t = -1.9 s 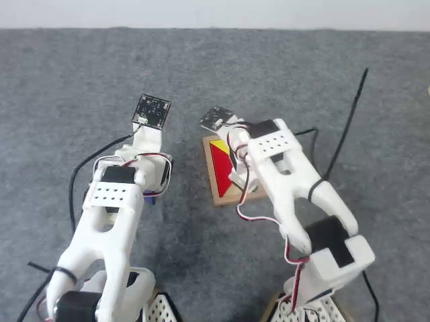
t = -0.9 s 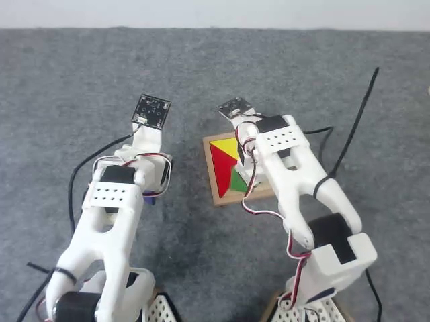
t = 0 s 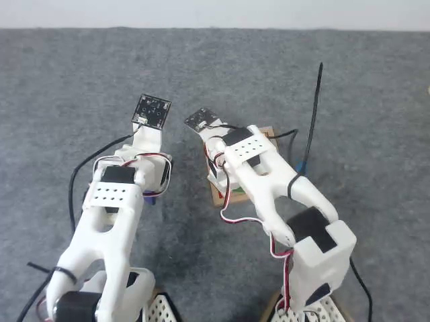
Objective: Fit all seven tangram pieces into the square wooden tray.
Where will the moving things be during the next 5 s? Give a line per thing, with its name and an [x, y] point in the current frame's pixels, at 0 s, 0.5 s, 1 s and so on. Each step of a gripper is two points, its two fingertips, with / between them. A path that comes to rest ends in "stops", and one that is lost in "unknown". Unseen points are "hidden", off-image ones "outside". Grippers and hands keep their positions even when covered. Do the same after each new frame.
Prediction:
green square: [243, 182] [249, 182] [250, 181] [250, 181] [245, 182] [241, 184] [241, 184] [249, 179] [251, 179] stops
right gripper: [230, 182]/[238, 177] [239, 178]/[247, 174] [257, 179]/[266, 176] [268, 180]/[276, 177] [250, 179]/[257, 175] [234, 178]/[241, 174] [230, 181]/[238, 176] [247, 166]/[255, 162] [240, 173]/[248, 169] [245, 178]/[253, 174] [255, 181]/[263, 177]

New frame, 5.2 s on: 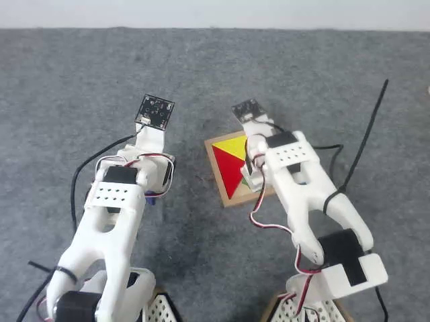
left gripper: [141, 181]/[161, 183] [141, 181]/[161, 183] [141, 181]/[161, 183] [142, 154]/[167, 159] [140, 144]/[168, 150] [134, 161]/[160, 168] [129, 179]/[153, 189] [128, 184]/[153, 196] [130, 181]/[150, 193] [132, 179]/[148, 191] [134, 178]/[148, 191]
right gripper: [259, 182]/[267, 178] [256, 178]/[264, 174] [283, 181]/[291, 179] [311, 202]/[319, 202] [322, 193]/[330, 194] [321, 200]/[329, 201] [318, 211]/[327, 211] stops

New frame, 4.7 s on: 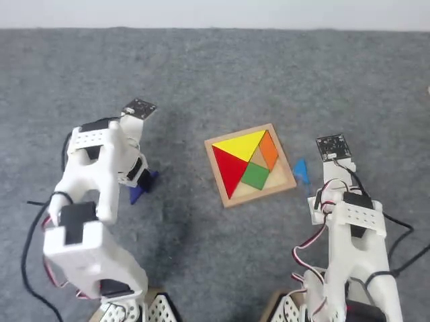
purple triangle: [140, 183] [140, 182] [153, 168] [213, 162] [258, 169] [259, 167] [255, 161] [254, 160] [254, 158] [254, 157] hidden
left gripper: [132, 178]/[148, 191] [134, 178]/[148, 191] [148, 163]/[162, 174] [208, 158]/[222, 169] [256, 163]/[263, 178] [257, 158]/[259, 174] [250, 149]/[252, 166] [242, 145]/[244, 164] [215, 111]/[227, 125] [146, 120]/[169, 124] [116, 169]/[139, 170]
right gripper: [318, 211]/[327, 211] [318, 211]/[327, 211] [327, 212]/[335, 213] [342, 217]/[350, 220] [352, 221]/[360, 225] [351, 221]/[359, 224] [350, 220]/[358, 223] [350, 220]/[358, 223] [342, 208]/[350, 210] [294, 170]/[302, 169] [246, 154]/[253, 151]

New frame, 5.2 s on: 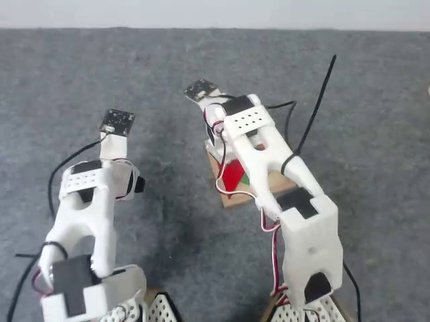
purple triangle: hidden [260, 158] [268, 160] [277, 172] [283, 183] [282, 183] [280, 183] [279, 188] [279, 192] [279, 192] [281, 183]
right gripper: [232, 157]/[240, 153] [251, 160]/[259, 156] [260, 160]/[268, 157] [273, 167]/[281, 166] [281, 175]/[290, 175] [280, 176]/[288, 175] [278, 177]/[286, 176] [277, 180]/[285, 179] [276, 184]/[284, 182] [276, 183]/[284, 181] [279, 175]/[287, 174]

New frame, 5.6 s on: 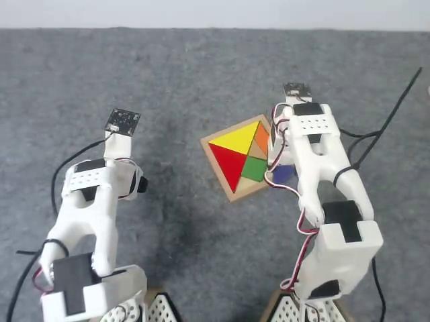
purple triangle: [283, 173] [280, 168] [274, 164] [276, 167] [276, 168] [275, 168] [274, 167] [274, 166] [273, 166] stops
right gripper: [282, 166]/[290, 164] [280, 161]/[288, 160] [270, 160]/[278, 159] [270, 161]/[278, 160] [272, 163]/[280, 162] [276, 166]/[284, 166] [274, 169]/[282, 168] [288, 160]/[302, 160] [296, 156]/[316, 155] [293, 159]/[313, 157] [290, 162]/[310, 160]

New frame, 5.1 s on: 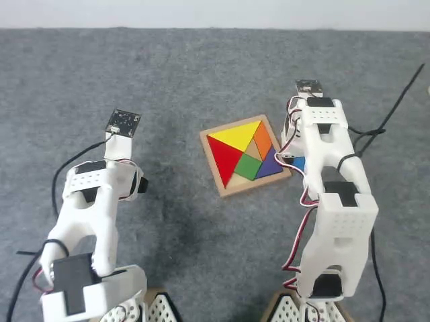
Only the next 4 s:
small blue triangle: [300, 162] [300, 162] [245, 172] [236, 170] [236, 174] [236, 178] stops
right gripper: [289, 163]/[310, 160] [288, 158]/[308, 158] [236, 179]/[249, 166] [225, 166]/[248, 164] [232, 166]/[251, 163] [239, 166]/[253, 162] [243, 169]/[253, 165] [238, 178]/[246, 173] [243, 163]/[251, 159]

